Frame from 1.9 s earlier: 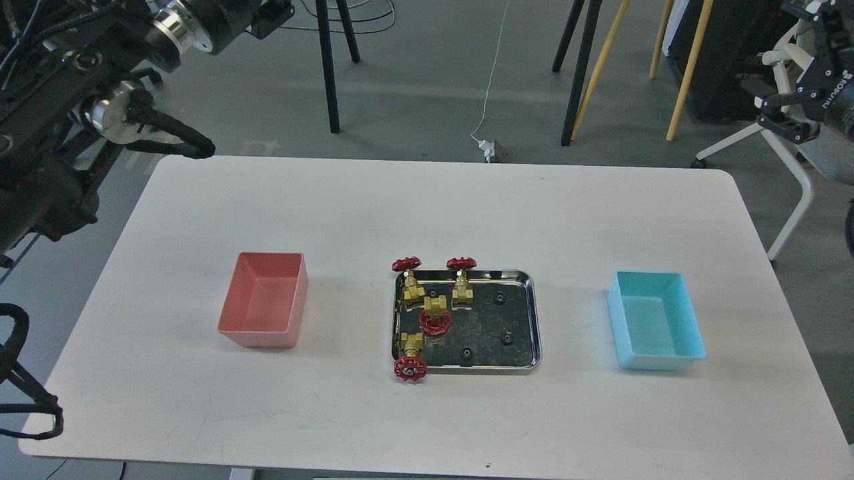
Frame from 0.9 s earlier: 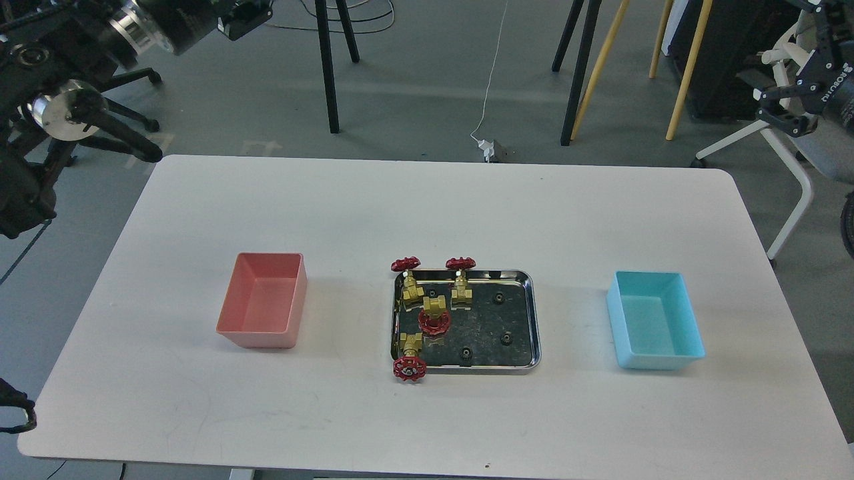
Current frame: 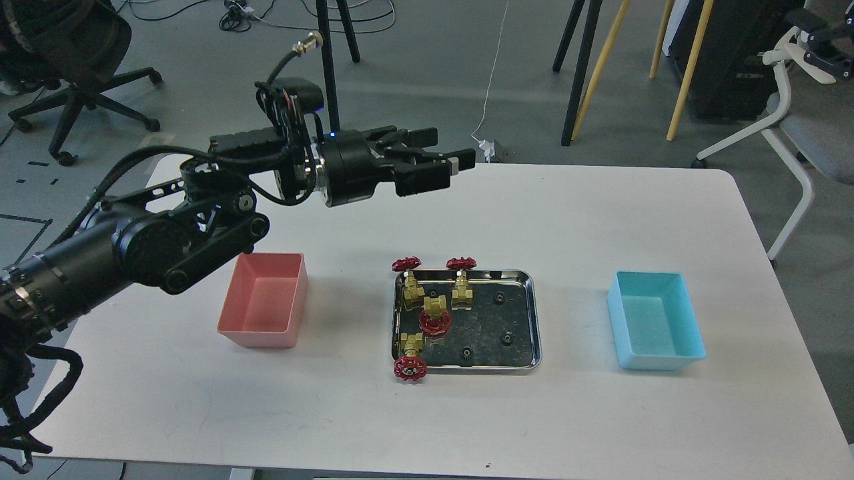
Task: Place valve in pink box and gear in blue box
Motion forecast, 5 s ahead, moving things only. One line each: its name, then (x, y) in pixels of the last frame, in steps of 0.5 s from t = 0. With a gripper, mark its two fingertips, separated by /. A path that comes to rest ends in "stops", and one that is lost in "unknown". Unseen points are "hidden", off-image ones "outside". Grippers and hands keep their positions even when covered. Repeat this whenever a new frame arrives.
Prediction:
brass valve with red handwheel: (435, 316) (435, 316) (435, 316) (435, 316) (432, 313) (428, 271) (320, 258) (263, 277) hidden (250, 313) (250, 313)
robot's left gripper: (468, 163)/(432, 144) (432, 273)/(403, 236) (454, 307)/(425, 269) (449, 306)/(427, 281) (441, 305)/(432, 295) (439, 271)/(430, 263) (322, 245)/(311, 239) (267, 265)/(254, 258) (279, 279)/(247, 266) (188, 64)/(169, 91) outside
robot's right gripper: outside/(791, 7) outside/(800, 3) outside/(798, 9) outside/(797, 9) outside/(797, 12) outside/(798, 17) outside outside outside outside (558, 133)/(598, 139)

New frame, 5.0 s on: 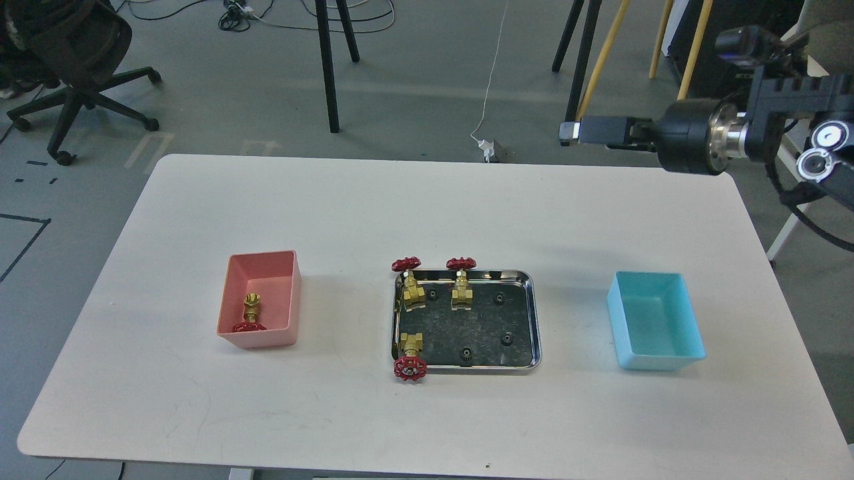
small black gear: (507, 339) (507, 339) hidden hidden hidden hidden hidden (490, 335) (563, 293) (640, 281) (633, 302)
robot's right gripper: (555, 139)/(595, 143) (510, 333)/(543, 301) (490, 344)/(522, 312) (493, 351)/(523, 321) (492, 351)/(514, 327) (490, 348)/(504, 331) (492, 345)/(500, 333) (493, 340)/(498, 333) (530, 281)/(535, 276) (661, 290)/(669, 286) (633, 296)/(673, 282)

